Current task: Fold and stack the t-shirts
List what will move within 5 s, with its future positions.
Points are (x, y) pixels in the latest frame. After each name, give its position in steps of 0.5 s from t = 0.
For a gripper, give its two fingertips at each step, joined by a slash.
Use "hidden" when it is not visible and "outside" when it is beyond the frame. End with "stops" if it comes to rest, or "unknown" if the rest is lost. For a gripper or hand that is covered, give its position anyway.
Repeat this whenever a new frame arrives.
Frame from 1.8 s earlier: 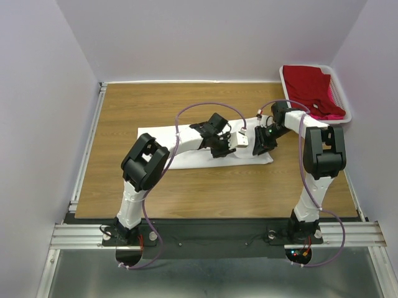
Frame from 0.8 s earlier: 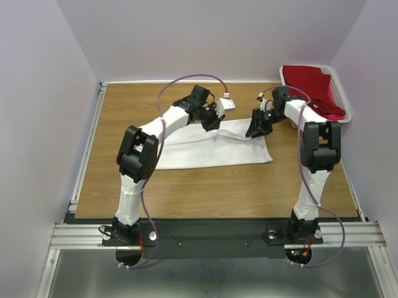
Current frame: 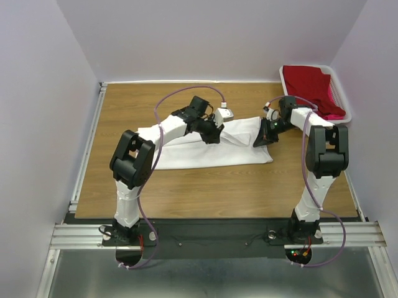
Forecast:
white t-shirt: (208, 145) (208, 145) (208, 145) (208, 145) (208, 145) (207, 142) (206, 138) (215, 128) (216, 138) (218, 148) (214, 139)
robot's left gripper: (218, 140)/(219, 141) (221, 144)/(222, 145) (219, 145)/(220, 147) (219, 147)/(219, 148) (221, 138)/(222, 140) (216, 134)/(217, 135) (206, 134)/(208, 135) (172, 128)/(174, 130) (173, 153)/(174, 154) (196, 166)/(196, 168) (187, 154)/(188, 156)
robot's right gripper: (254, 146)/(254, 146) (249, 148)/(249, 148) (244, 140)/(245, 140) (241, 135)/(242, 136) (243, 130)/(245, 131) (242, 123)/(244, 124) (241, 119)/(244, 120) (239, 100)/(248, 101) (247, 108)/(256, 108) (244, 119)/(252, 119) (228, 106)/(235, 106)

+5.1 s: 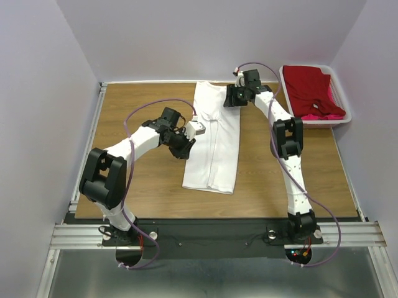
white t-shirt: (213, 138) (213, 138) (213, 138) (214, 137) (215, 137) (215, 137) (215, 137) (214, 136) (213, 139) (212, 135) (211, 129)
robot's left gripper: (187, 156)/(189, 158) (190, 156)/(192, 158) (189, 172)/(190, 175) (189, 173)/(190, 176) (187, 170)/(188, 181) (188, 179)/(186, 190) (193, 180)/(191, 186) (193, 182)/(193, 182) (193, 186)/(193, 186) (192, 153)/(192, 153) (190, 134)/(190, 134)
robot's right gripper: (224, 106)/(232, 105) (229, 116)/(237, 114) (230, 164)/(235, 162) (237, 164)/(240, 162) (242, 173)/(246, 160) (236, 196)/(234, 185) (234, 189)/(234, 188) (235, 180)/(235, 180) (238, 180)/(238, 180) (238, 157)/(238, 157) (233, 137)/(233, 137)

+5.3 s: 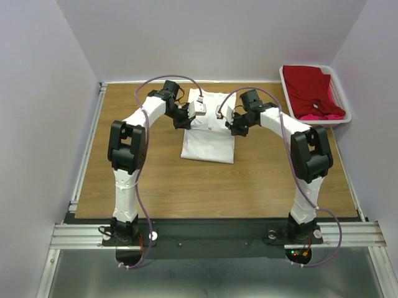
white t-shirt: (210, 127) (209, 123) (209, 123) (209, 123) (209, 123) (209, 123) (209, 125) (209, 134) (211, 157) (211, 159) (210, 155)
robot's left gripper: (190, 128)/(190, 128) (187, 120)/(188, 124) (178, 129)/(180, 139) (183, 148)/(184, 159) (184, 148)/(184, 157) (184, 153)/(184, 153) (186, 147)/(186, 147) (186, 157)/(186, 157) (184, 182)/(184, 182) (186, 147)/(186, 147) (186, 145)/(186, 145)
robot's right gripper: (232, 134)/(232, 134) (232, 125)/(234, 119) (234, 136)/(237, 128) (225, 160)/(227, 153) (224, 158)/(226, 153) (227, 160)/(229, 155) (231, 151)/(231, 151) (238, 152)/(238, 152) (245, 171)/(245, 171) (242, 151)/(242, 151) (235, 148)/(235, 148)

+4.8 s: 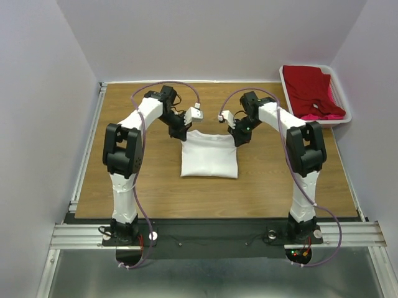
white t-shirt: (210, 155) (209, 163) (208, 176) (208, 176) (208, 176) (208, 175) (208, 170) (208, 170) (208, 169) (208, 165) (208, 165)
robot's left gripper: (186, 140)/(186, 140) (184, 158)/(184, 158) (187, 154)/(188, 160) (203, 161)/(203, 168) (205, 166)/(205, 168) (210, 159)/(210, 159) (211, 151)/(211, 151) (210, 152)/(210, 152) (209, 147)/(209, 147) (209, 144)/(209, 144) (207, 136)/(207, 143)
robot's right gripper: (236, 146)/(236, 146) (237, 162)/(237, 162) (231, 147)/(234, 144) (216, 148)/(218, 147) (210, 154)/(212, 153) (208, 156)/(210, 155) (209, 157)/(210, 156) (208, 146)/(209, 145) (207, 155)/(207, 155) (207, 153)/(207, 153) (216, 131)/(222, 126)

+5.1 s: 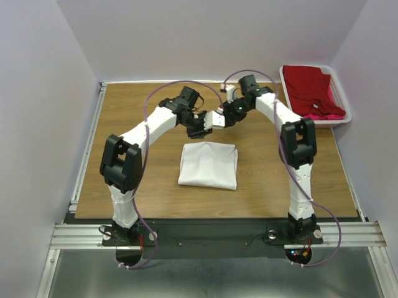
white t-shirt: (208, 165) (208, 165) (208, 165) (209, 165) (210, 164) (212, 162) (213, 160) (211, 158) (209, 151) (208, 148) (204, 149)
robot's left gripper: (204, 132)/(204, 139) (185, 130)/(188, 137) (187, 141)/(189, 147) (188, 145)/(188, 145) (186, 143)/(186, 143) (183, 137)/(183, 137) (183, 126)/(187, 131) (197, 147)/(198, 148) (188, 134)/(190, 136) (195, 164)/(196, 164) (184, 160)/(186, 160)
robot's right gripper: (223, 127)/(229, 123) (227, 142)/(233, 138) (227, 149)/(232, 145) (230, 149)/(230, 149) (236, 146)/(236, 146) (235, 144)/(235, 144) (229, 133)/(235, 131) (225, 150)/(228, 149) (220, 136)/(223, 136) (208, 164)/(210, 165) (217, 169)/(219, 169)

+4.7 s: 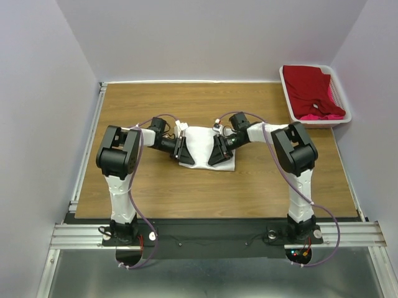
white t-shirt: (208, 148) (201, 149) (198, 146) (178, 133) (148, 119) (125, 111) (125, 113) (125, 113) (126, 111) (128, 105) (130, 97)
robot's left gripper: (193, 163)/(194, 163) (177, 148)/(181, 150) (203, 144)/(211, 151) (191, 143)/(199, 149) (135, 120)/(144, 122) (120, 114)/(129, 118) (114, 111)/(128, 116) (119, 138)/(134, 142) (120, 132)/(134, 135) (122, 121)/(136, 123) (125, 114)/(139, 113)
robot's right gripper: (209, 164)/(211, 165) (221, 165)/(224, 164) (239, 144)/(249, 143) (239, 144)/(250, 143) stops

